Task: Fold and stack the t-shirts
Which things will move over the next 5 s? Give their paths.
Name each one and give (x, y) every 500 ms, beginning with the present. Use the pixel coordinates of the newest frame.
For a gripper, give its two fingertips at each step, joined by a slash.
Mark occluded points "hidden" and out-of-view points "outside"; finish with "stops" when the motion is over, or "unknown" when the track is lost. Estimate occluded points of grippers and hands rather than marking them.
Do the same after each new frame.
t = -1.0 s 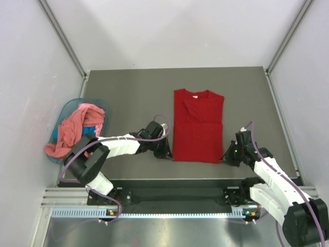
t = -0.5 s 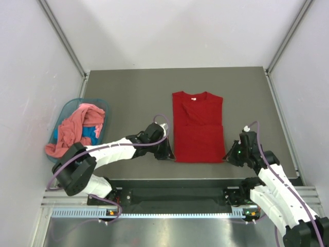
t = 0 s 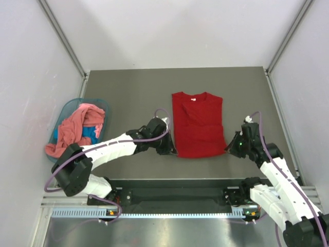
red t-shirt: (198, 126) (198, 119) (198, 111) (197, 108) stops
robot's left gripper: (177, 154)/(177, 154) (178, 119)/(178, 119) (176, 94)/(176, 94) (175, 92)/(175, 92) (168, 91)/(170, 91) (184, 94)/(185, 94) (177, 90)/(178, 89) (176, 92)/(177, 91) (179, 117)/(180, 116) (173, 111)/(175, 110) (163, 123)/(165, 123)
robot's right gripper: (226, 150)/(226, 150) (226, 123)/(226, 123) (220, 93)/(220, 93) (216, 91)/(217, 91) (216, 91)/(221, 93) (212, 108)/(214, 108) (213, 112)/(214, 113) (207, 92)/(208, 92) (212, 92)/(213, 93) (217, 82)/(221, 86) (221, 97)/(231, 101)

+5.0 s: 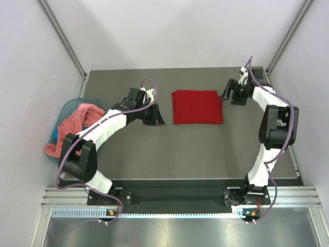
red t-shirt: (198, 107) (198, 107) (198, 107) (198, 107) (198, 107) (201, 106) (225, 95) (241, 89) (243, 87) stops
robot's left gripper: (163, 124)/(165, 124) (161, 128)/(164, 128) (160, 125)/(162, 125) (159, 125)/(162, 125) (159, 126)/(161, 126) (159, 126)/(161, 126) (160, 128)/(162, 128) (161, 130)/(163, 129) (162, 130)/(164, 130) (159, 113)/(162, 113) (151, 102)/(160, 102)
robot's right gripper: (220, 99)/(231, 103) (216, 104)/(226, 106) (219, 105)/(226, 106) (217, 105)/(223, 106) (218, 105)/(219, 105) (222, 102)/(222, 102) (245, 90)/(245, 90) (262, 86)/(262, 86) (264, 83)/(264, 84) (260, 76)/(273, 85) (231, 94)/(246, 99)

